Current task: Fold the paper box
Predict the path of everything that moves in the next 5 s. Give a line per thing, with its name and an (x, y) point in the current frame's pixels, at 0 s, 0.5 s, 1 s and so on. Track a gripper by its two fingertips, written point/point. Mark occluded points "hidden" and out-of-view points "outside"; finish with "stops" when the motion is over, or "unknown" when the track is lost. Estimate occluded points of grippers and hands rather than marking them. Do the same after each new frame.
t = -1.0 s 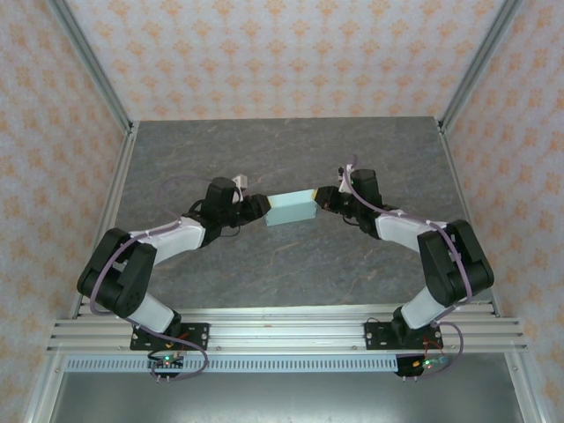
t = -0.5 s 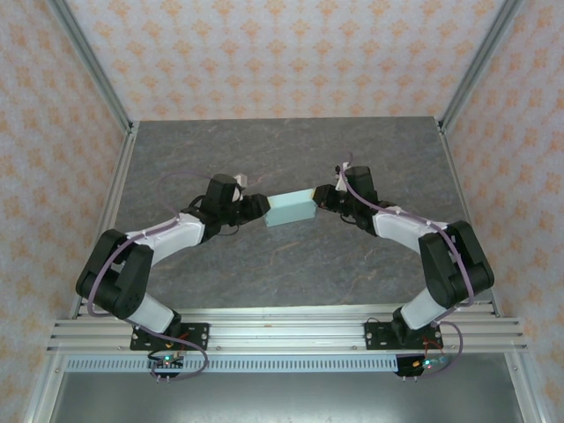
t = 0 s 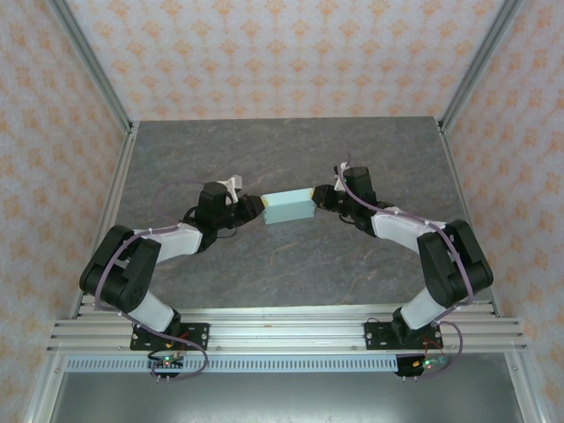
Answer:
light blue paper box: (289, 205) (289, 205) (291, 208) (289, 214) (288, 217) (289, 213) (291, 202) stops
robot's left gripper: (263, 207)/(265, 205) (263, 205)/(266, 203) (264, 212)/(271, 210) (264, 228)/(272, 226) (250, 225)/(265, 222) (262, 216)/(276, 212) (266, 194)/(280, 190) (242, 182)/(263, 179) (188, 188)/(221, 182) (171, 198)/(204, 196) (157, 206)/(188, 199)
robot's right gripper: (314, 196)/(316, 197) (314, 194)/(317, 195) (313, 202)/(318, 202) (313, 221)/(317, 222) (316, 221)/(326, 222) (308, 211)/(317, 213) (309, 188)/(320, 191) (334, 169)/(359, 172) (383, 189)/(418, 196) (389, 197)/(422, 204) (384, 196)/(416, 201)

